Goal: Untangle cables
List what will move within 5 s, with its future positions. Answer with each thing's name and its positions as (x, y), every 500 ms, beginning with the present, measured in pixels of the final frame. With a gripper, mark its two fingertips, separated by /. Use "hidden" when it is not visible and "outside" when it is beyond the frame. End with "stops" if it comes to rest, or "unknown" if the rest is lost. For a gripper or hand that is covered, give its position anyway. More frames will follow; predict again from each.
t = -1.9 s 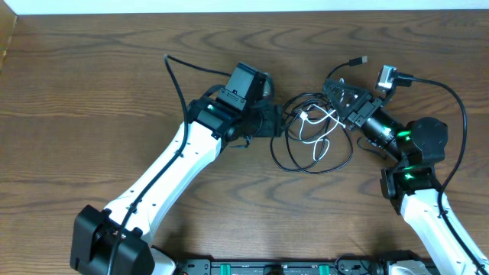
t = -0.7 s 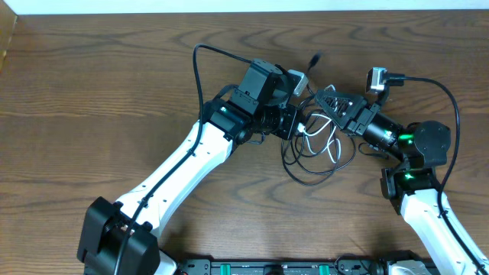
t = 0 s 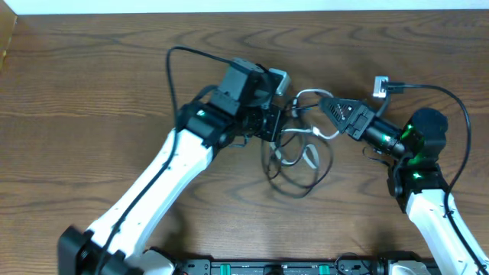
black cable bundle: (293, 151) (264, 170) (267, 164) (267, 161) stops
white cable: (304, 135) (287, 153) (286, 153) (286, 153) (286, 153) (286, 153) (286, 153) (286, 153) (286, 153) (284, 153) (280, 152)
robot's left gripper: (285, 118)/(287, 119) (282, 114)/(283, 115) (279, 113)/(280, 114) (235, 107)/(261, 113) (211, 104)/(238, 105) stops
robot's right gripper: (321, 101)/(330, 106) (324, 103)/(338, 111) (320, 108)/(335, 112) (286, 131)/(308, 119) (267, 142)/(288, 128) (256, 155)/(277, 139) (262, 150)/(285, 138) (275, 147)/(291, 140) (271, 147)/(284, 141) (274, 150)/(284, 145) (277, 143)/(277, 143)

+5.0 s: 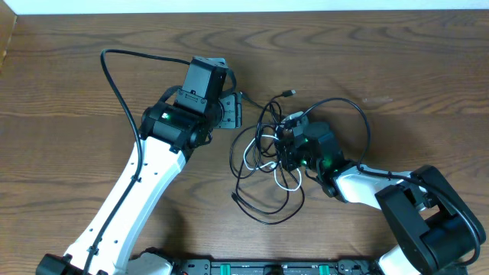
black cable bundle: (264, 159) (264, 160) (267, 161) (267, 162) (267, 162) (267, 162) (266, 161) (264, 161) (263, 160) (269, 157) (283, 154)
white cable: (280, 152) (278, 153) (283, 153) (285, 153) (285, 153) (285, 153) (283, 153) (280, 153) (278, 153) (277, 143) (284, 142)
robot's left gripper: (209, 103)/(237, 104) (226, 106)/(253, 108) (229, 108)/(256, 110) (230, 107)/(256, 109) (230, 106)/(256, 108) (230, 106)/(256, 108) (230, 106)/(257, 108) (230, 105)/(257, 107) (230, 105)/(257, 107) (230, 105)/(257, 107) (234, 106)/(261, 108)
robot's right gripper: (277, 143)/(277, 143) (275, 120)/(275, 120) (319, 125)/(319, 125) (304, 131)/(340, 121) (281, 150)/(310, 143) (276, 153)/(298, 150) (269, 153)/(285, 149) (270, 152)/(279, 149) (274, 148)/(274, 148) (273, 124)/(273, 124) (278, 116)/(278, 116)

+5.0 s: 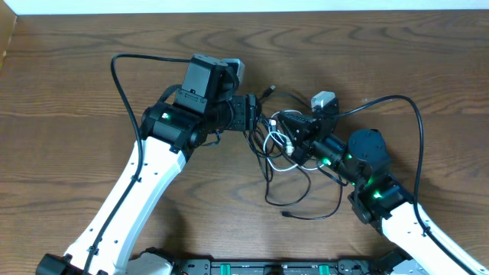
black cable bundle: (283, 154) (275, 149) (274, 150) (274, 150) (272, 150) (271, 150) (271, 150) (271, 150) (271, 150) (274, 149) (289, 145)
white cable: (284, 142) (283, 141) (282, 141) (283, 141) (281, 141) (280, 141) (281, 141) (281, 140) (281, 140) (282, 137) (288, 125)
robot's right gripper: (278, 116)/(278, 116) (275, 134)/(289, 126) (268, 143)/(293, 135) (279, 141)/(307, 136) (259, 142)/(287, 133) (259, 140)/(287, 131) (280, 137)/(309, 142) (282, 144)/(302, 150) (287, 151)/(300, 167) (287, 146)/(287, 146) (314, 94)/(314, 94)

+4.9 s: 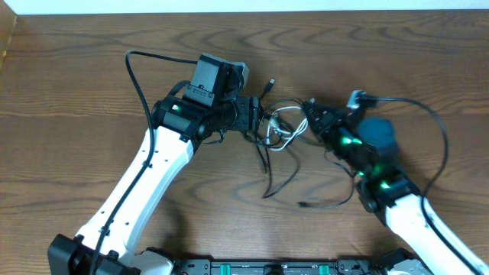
black cable bundle: (287, 145) (301, 143) (315, 140) (321, 142) (321, 146) (320, 146) (316, 149) (302, 145) (250, 133) (232, 130) (231, 133)
white cable: (285, 127) (302, 120) (320, 113) (326, 114) (324, 118) (323, 118) (319, 119) (305, 103) (281, 102) (296, 115) (323, 136)
robot's left gripper: (237, 110)/(262, 112) (237, 110)/(262, 113) (243, 113)/(268, 115) (258, 120)/(283, 119) (271, 120)/(293, 113) (275, 133)/(299, 125) (265, 136)/(282, 131) (257, 136)/(259, 136) (192, 126)/(194, 125) (177, 125)/(178, 125) (178, 125)/(179, 125)
robot's right gripper: (305, 103)/(305, 103) (339, 79)/(339, 79) (340, 65)/(340, 65) (335, 64)/(335, 64) (327, 69)/(327, 69) (326, 69)/(326, 69) (326, 68)/(326, 68) (325, 70)/(325, 70) (325, 77)/(325, 77) (369, 116)/(369, 116) (461, 166)/(461, 166)

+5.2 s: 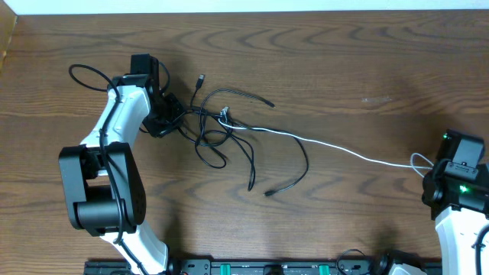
black cable bundle: (231, 134) (230, 134) (230, 133) (236, 133) (255, 134) (261, 137) stops
white cable: (330, 146) (330, 153) (321, 168) (323, 170) (332, 172) (338, 177) stops
robot's left gripper: (178, 125)/(179, 125) (178, 125)/(178, 125) (177, 125)/(178, 125) (190, 122)/(191, 122) (218, 109)/(219, 109) (230, 112)/(231, 112) stops
robot's right gripper: (481, 181)/(481, 181) outside (451, 133)/(464, 170) (368, 107)/(389, 129) (308, 120)/(335, 120) (286, 123)/(307, 134) (288, 129)/(307, 142) (290, 126)/(306, 140) (282, 122)/(296, 135) (296, 123)/(310, 136) (283, 118)/(296, 128)

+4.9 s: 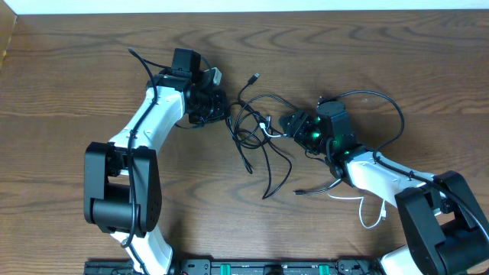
white cable: (338, 178) (338, 178) (338, 178) (338, 178) (338, 178) (354, 174) (374, 178) (387, 185) (388, 184) stops
robot's right gripper: (281, 119)/(293, 130) (291, 122)/(306, 134) (299, 117)/(315, 130) (296, 116)/(310, 127) (298, 123)/(298, 123) (317, 116)/(317, 116) (379, 117)/(379, 117) (377, 150)/(379, 152) (355, 165)/(386, 190) (370, 167)/(407, 186) (371, 177)/(407, 194)

